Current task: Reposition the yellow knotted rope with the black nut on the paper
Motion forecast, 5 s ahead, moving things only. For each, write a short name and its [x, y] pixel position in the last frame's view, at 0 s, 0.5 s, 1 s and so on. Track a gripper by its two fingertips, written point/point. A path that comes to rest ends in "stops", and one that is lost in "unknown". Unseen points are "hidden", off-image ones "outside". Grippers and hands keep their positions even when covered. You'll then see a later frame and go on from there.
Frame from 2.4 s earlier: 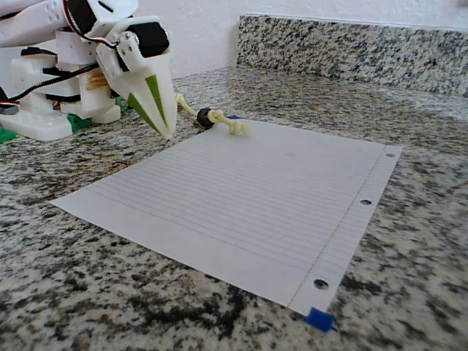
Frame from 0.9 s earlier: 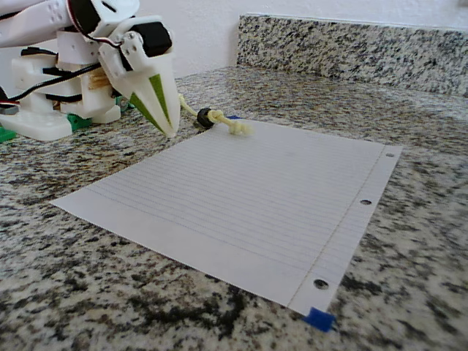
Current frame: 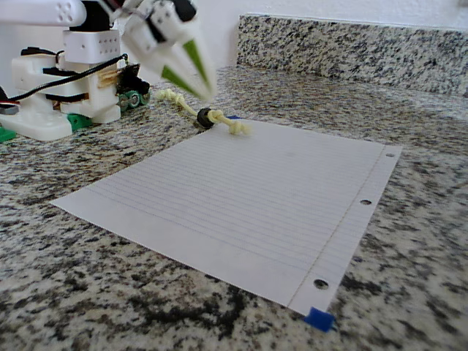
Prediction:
yellow knotted rope with black nut: [205, 114] [205, 114] [205, 114] [205, 114] [205, 114] [205, 114] [205, 114] [207, 113] [219, 107] [230, 101] [221, 110]
white gripper with green markings: [205, 102]/[211, 99] [221, 94]/[227, 91] [237, 86]/[243, 83] [237, 91]/[244, 87] [233, 98]/[240, 94] [232, 110]/[240, 106] [231, 124]/[241, 119] [233, 126]/[244, 121] [250, 83]/[260, 77] [267, 39]/[276, 34] [268, 33]/[276, 27]

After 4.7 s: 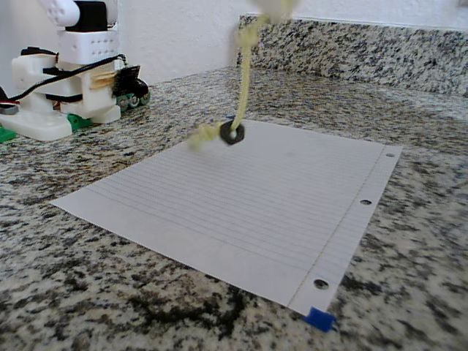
yellow knotted rope with black nut: [235, 99] [212, 118] [189, 136] [172, 151] [179, 148] [186, 145] [186, 151] [184, 158] stops
white gripper with green markings: [273, 22]/[282, 17] [264, 40]/[272, 34] [254, 57]/[261, 52] [245, 74]/[252, 68] [243, 83]/[250, 77] [241, 92]/[247, 86] [246, 90]/[249, 83] [241, 87]/[247, 79] [190, 97]/[222, 86] [150, 122]/[176, 120] [136, 154]/[152, 157]

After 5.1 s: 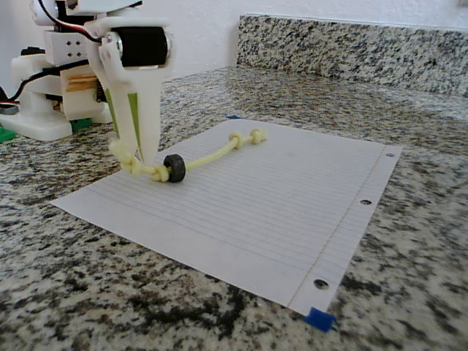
yellow knotted rope with black nut: [184, 158] [185, 159] [185, 160] [185, 148] [186, 127] [180, 114] [150, 129] [143, 138] [171, 136] [200, 134] [211, 134]
white gripper with green markings: [135, 160]/[148, 165] [136, 171]/[147, 176] [138, 178]/[147, 183] [140, 166]/[148, 171] [142, 142]/[150, 148] [143, 123]/[151, 129] outside outside outside [249, 49]/[257, 41] [252, 60]/[259, 53]

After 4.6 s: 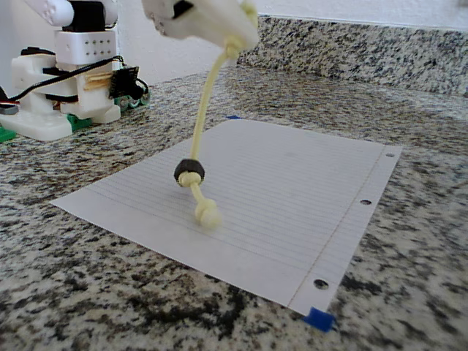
yellow knotted rope with black nut: [205, 134] [213, 134] [220, 135] [224, 132] [225, 129] [225, 127] [230, 136] [233, 143] [235, 148] [237, 153] [230, 155]
white gripper with green markings: [249, 49]/[257, 41] [253, 63]/[260, 56] [257, 77]/[263, 71] [260, 77]/[266, 71] [261, 76]/[265, 70] [259, 81]/[262, 75] [263, 84]/[263, 77] [266, 94]/[265, 85] [266, 107]/[269, 99] [267, 120]/[272, 113] [250, 133]/[258, 128]

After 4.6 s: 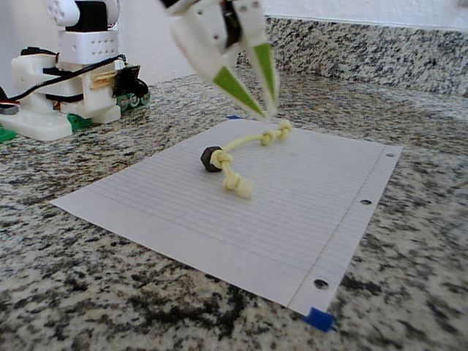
yellow knotted rope with black nut: [237, 154] [229, 155] [221, 156] [213, 157] [213, 157] [213, 157] [214, 158] stops
white gripper with green markings: [267, 123]/[273, 116] [246, 136]/[254, 130] [224, 149]/[235, 145] [203, 162]/[216, 159] [199, 157]/[210, 154] [195, 152]/[203, 149] [199, 151]/[207, 148] [212, 151]/[220, 149] [250, 154]/[256, 152] [271, 141]/[277, 138] [281, 117]/[288, 115]

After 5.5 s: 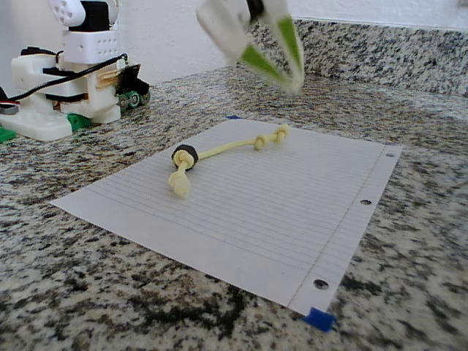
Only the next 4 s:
white gripper with green markings: [292, 93]/[299, 91] [249, 105]/[255, 103] [206, 117]/[211, 115] [171, 127]/[176, 125] [170, 131]/[176, 129] [170, 135]/[175, 133] stops

